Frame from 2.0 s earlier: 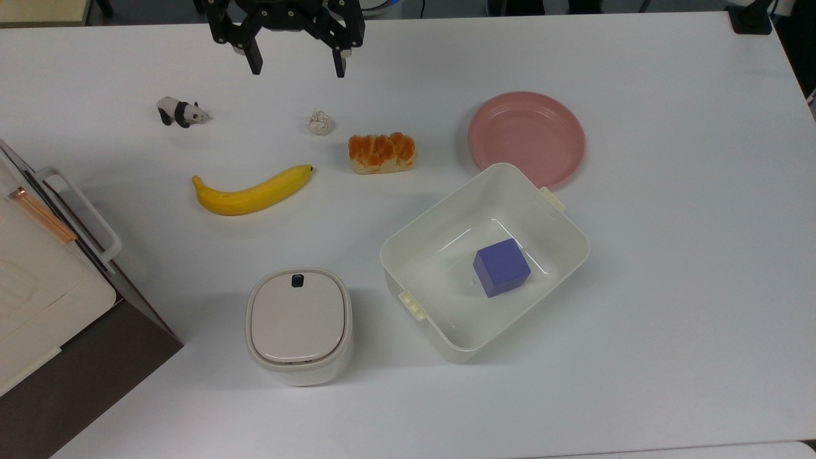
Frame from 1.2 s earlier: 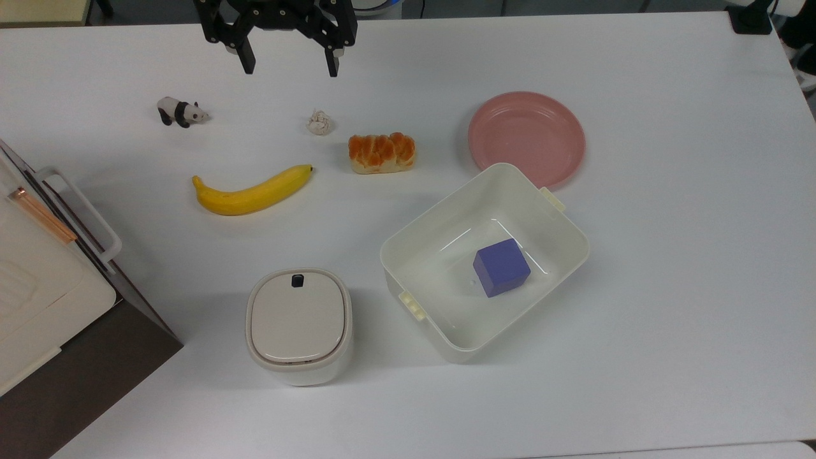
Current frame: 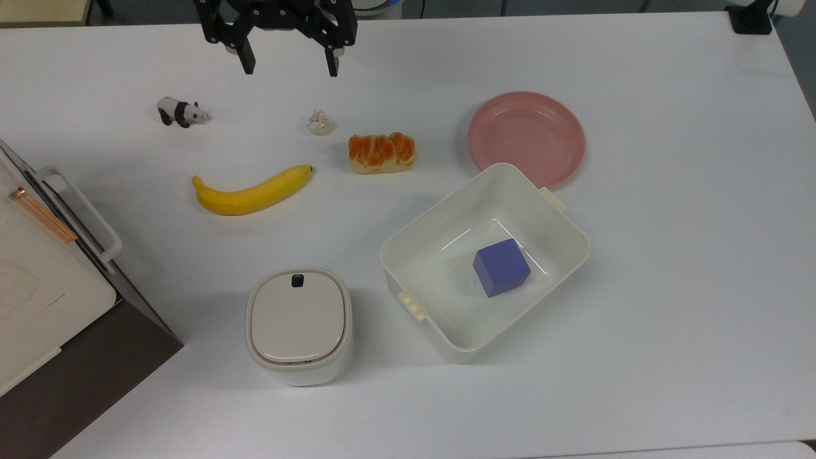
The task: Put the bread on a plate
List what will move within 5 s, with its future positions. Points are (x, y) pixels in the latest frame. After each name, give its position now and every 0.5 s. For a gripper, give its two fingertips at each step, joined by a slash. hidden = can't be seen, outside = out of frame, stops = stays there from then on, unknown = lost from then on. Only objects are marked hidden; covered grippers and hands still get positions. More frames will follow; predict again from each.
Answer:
gripper: (254, 69)/(330, 70) (254, 69)/(330, 69) (276, 69)/(351, 66) (320, 83)/(389, 77) (328, 90)/(392, 80) (345, 108)/(406, 108) (365, 111)/(422, 114) (361, 126)/(416, 131) (358, 125)/(411, 130) (357, 129)/(407, 134) (373, 136)/(418, 130)

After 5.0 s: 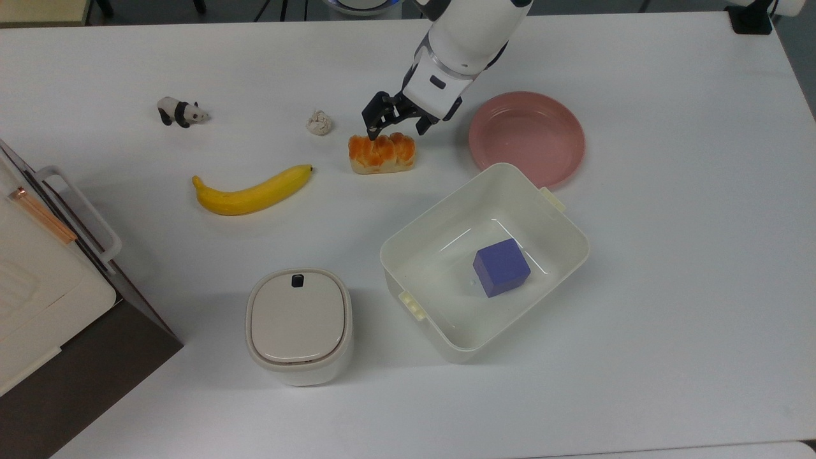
golden bread loaf: (383, 153) (383, 153) (383, 153) (383, 156) (392, 152) (456, 114) (489, 96) (520, 97) (526, 118) (529, 126) (529, 126)
gripper: (373, 135)/(418, 131) (365, 145)/(404, 128) (362, 154)/(393, 128) (368, 156)/(380, 146) (371, 152)/(376, 148) (447, 103)/(454, 100) (478, 87)/(487, 85) (516, 84)/(525, 83) (513, 108)/(528, 106) (503, 108)/(550, 103) (457, 114)/(516, 115)

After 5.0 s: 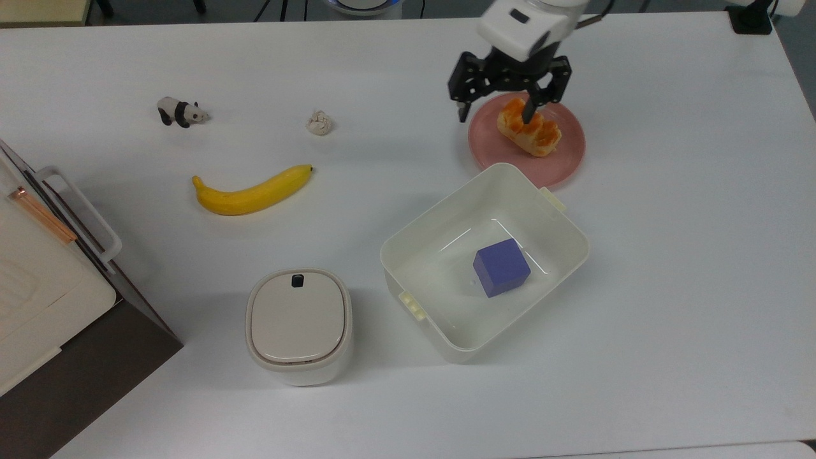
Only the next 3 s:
gripper: (463, 115)/(521, 117) (391, 95)/(459, 96) (300, 96)/(372, 103) (274, 92)/(348, 99) (280, 80)/(353, 86) (292, 96)/(362, 108) (290, 95)/(360, 108)

